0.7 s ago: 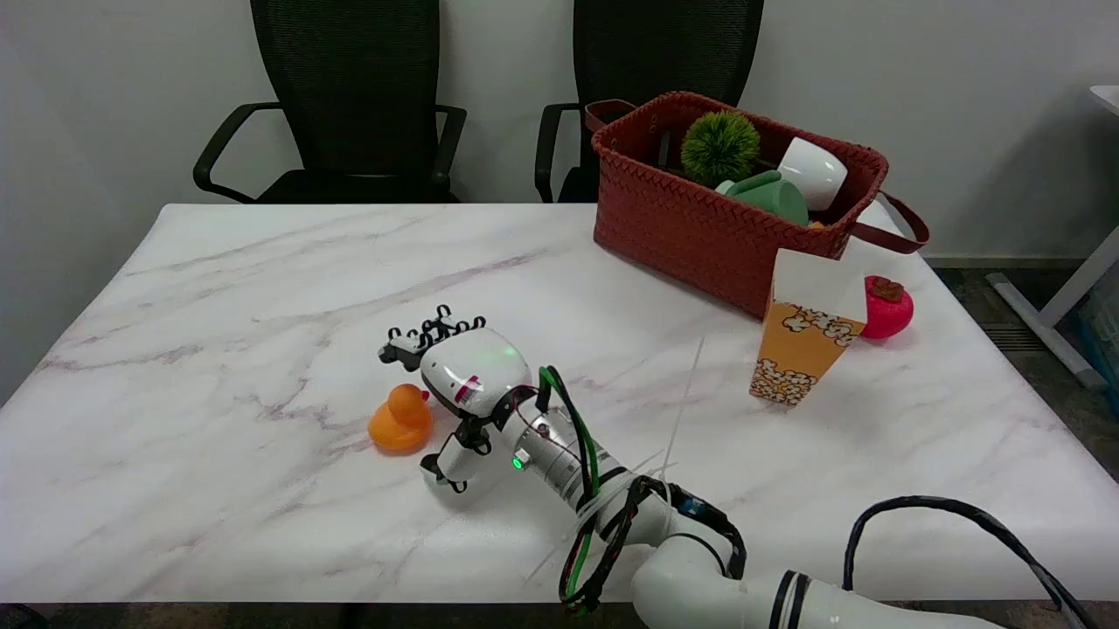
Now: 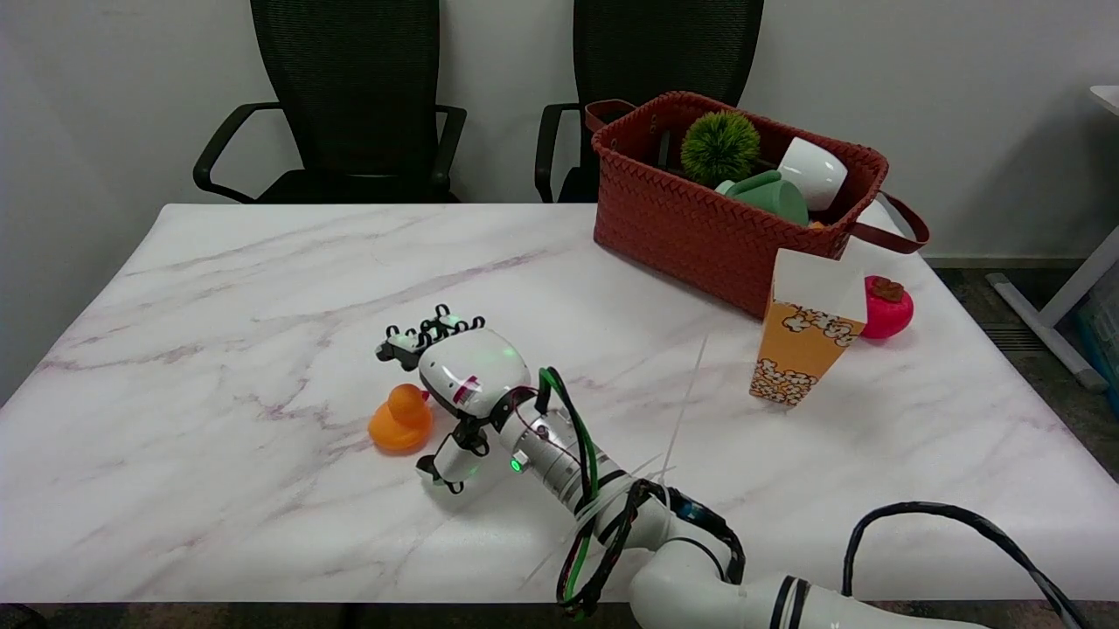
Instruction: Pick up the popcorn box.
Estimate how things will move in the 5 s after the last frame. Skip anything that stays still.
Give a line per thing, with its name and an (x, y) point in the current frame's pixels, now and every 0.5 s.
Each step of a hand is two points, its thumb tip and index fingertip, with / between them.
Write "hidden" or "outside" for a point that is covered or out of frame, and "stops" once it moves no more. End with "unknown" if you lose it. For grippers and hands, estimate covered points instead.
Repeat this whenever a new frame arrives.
five-fingered robot hand: (421, 467)/(379, 355) (443, 431)/(428, 296) (465, 395)/(476, 237) (492, 364)/(542, 192) (523, 336)/(622, 156) (554, 308)/(701, 121) (606, 308)/(798, 136) (658, 308)/(895, 152) (710, 307)/(977, 174) (762, 302)/(1004, 225) (773, 309)/(986, 255)

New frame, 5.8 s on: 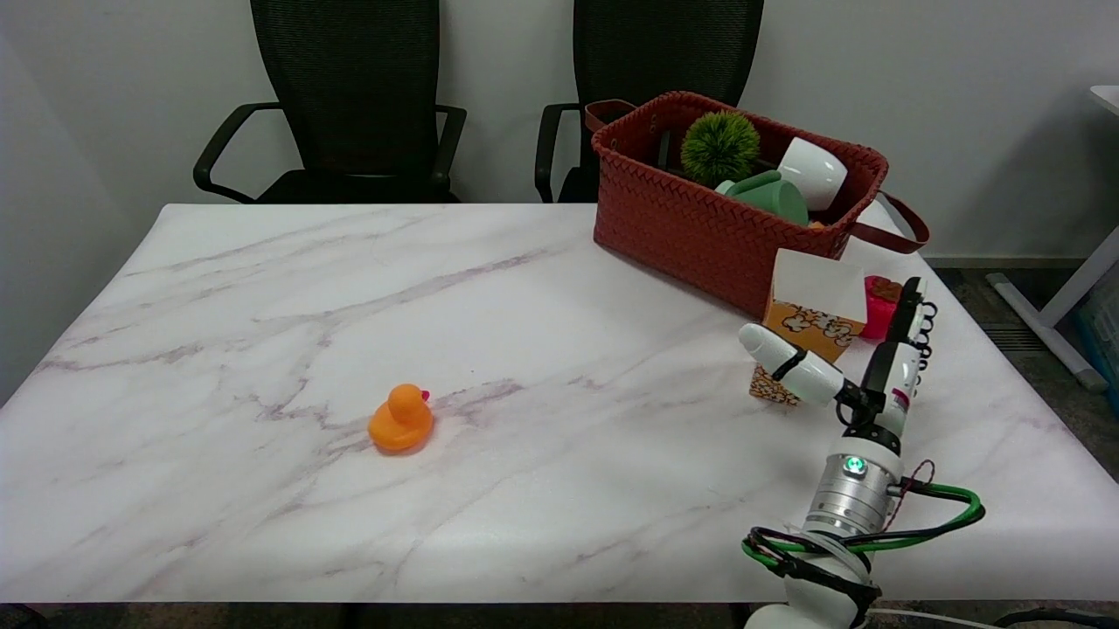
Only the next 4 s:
orange and white popcorn box: (806, 325) (806, 325) (806, 325) (805, 324) (801, 323) (802, 323) (800, 320) (795, 305) (792, 292)
five-fingered robot hand: (745, 332)/(913, 281) (738, 334)/(894, 287) (731, 335)/(876, 292) (728, 328)/(868, 291) (733, 324)/(863, 289) (737, 320)/(862, 286) (736, 313)/(855, 292) (732, 300)/(848, 289) (729, 287)/(845, 281)

